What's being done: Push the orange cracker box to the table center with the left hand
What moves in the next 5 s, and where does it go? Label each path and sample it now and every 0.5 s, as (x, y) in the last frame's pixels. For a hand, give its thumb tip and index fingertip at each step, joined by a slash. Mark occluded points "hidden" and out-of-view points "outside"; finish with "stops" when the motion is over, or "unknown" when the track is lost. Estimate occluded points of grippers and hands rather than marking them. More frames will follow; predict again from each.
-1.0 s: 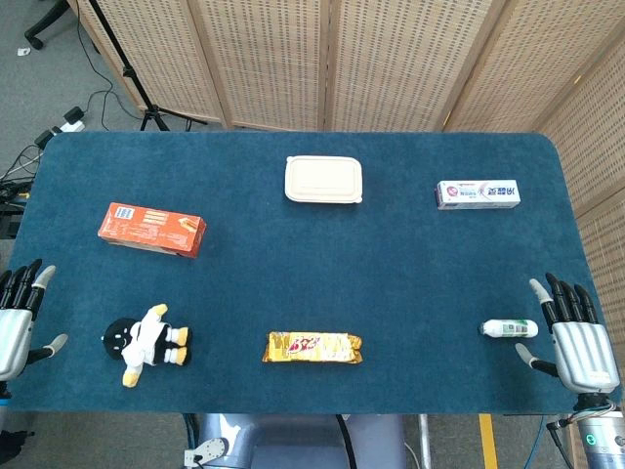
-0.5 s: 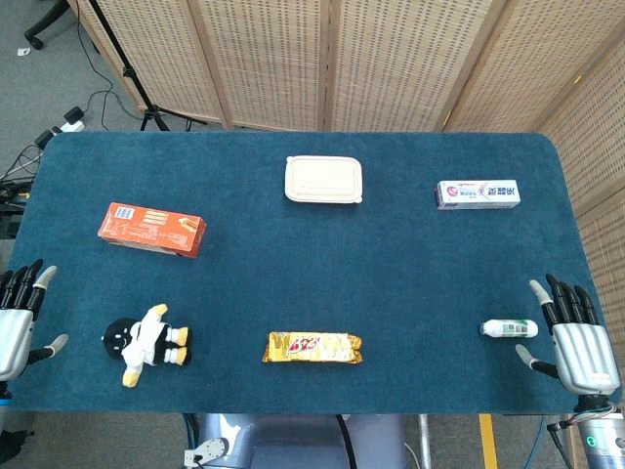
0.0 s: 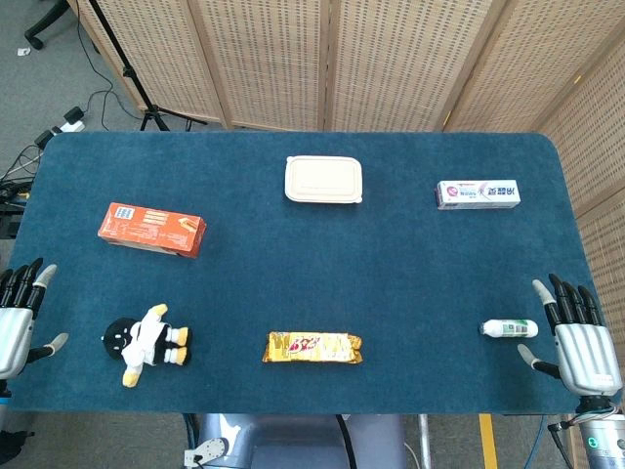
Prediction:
orange cracker box: (152, 231) (152, 231) (152, 231) (152, 231) (152, 231) (152, 231) (152, 231) (152, 231) (152, 231) (160, 232) (181, 237)
left robot hand: (66, 334)/(55, 265) (70, 335)/(61, 267) (81, 331)/(67, 260) (85, 304)/(63, 236) (79, 265)/(55, 210) (85, 245)/(60, 199) (97, 242)/(72, 199) (113, 246)/(89, 205) (122, 247)/(100, 205) (140, 252)/(119, 208) (157, 261)/(143, 214)

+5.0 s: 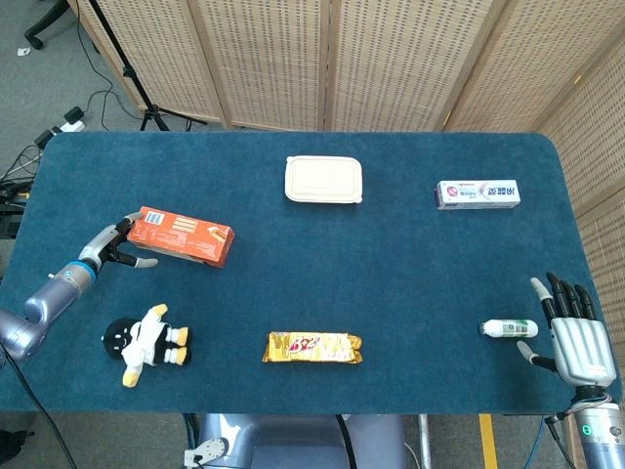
orange cracker box: (181, 237) (198, 238) (217, 240) (238, 242) (258, 244) (276, 248) (297, 252) (314, 254) (328, 256) (334, 257) (334, 257)
left robot hand: (157, 261)/(143, 214) (169, 269)/(157, 220) (184, 273)/(174, 223) (203, 279)/(196, 228) (220, 284)/(215, 232) (236, 287)/(233, 235) (254, 293)/(253, 239) (269, 297)/(268, 241) (278, 298)/(279, 241) (238, 295)/(236, 235) (150, 303)/(146, 239)

